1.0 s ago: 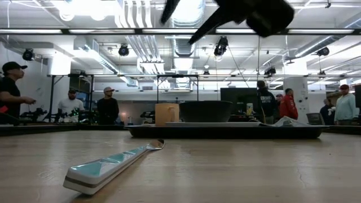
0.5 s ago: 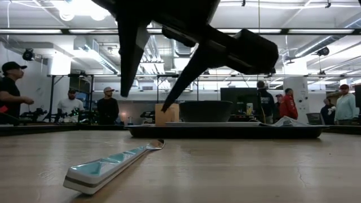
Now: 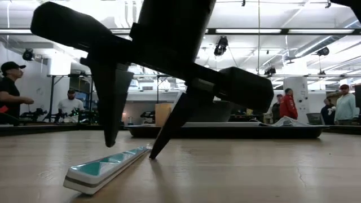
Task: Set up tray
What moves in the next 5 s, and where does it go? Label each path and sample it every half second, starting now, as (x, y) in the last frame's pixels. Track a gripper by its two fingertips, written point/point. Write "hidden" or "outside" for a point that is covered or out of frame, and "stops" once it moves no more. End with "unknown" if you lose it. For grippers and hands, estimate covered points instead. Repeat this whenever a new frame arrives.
utensil with teal patterned handle: (115, 164) (148, 114) (182, 65) (235, 36) (266, 67) (277, 100) (281, 123) stops
right gripper: (109, 147)/(152, 158) (139, 109)/(166, 115) (169, 70)/(181, 72) (221, 44)/(224, 43) (260, 70)/(263, 70) (276, 101)/(280, 101) (278, 118)/(284, 119) (266, 99)/(278, 105) (260, 28)/(265, 29) (277, 16)/(279, 17) (285, 39)/(286, 41)
left gripper: outside outside outside outside outside outside outside outside outside (99, 14)/(98, 16) (93, 33)/(92, 36)

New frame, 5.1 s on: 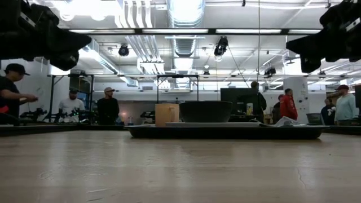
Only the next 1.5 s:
left gripper: (91, 38)/(90, 41) (89, 37)/(88, 40) (91, 48)/(90, 51) (93, 63)/(92, 66)

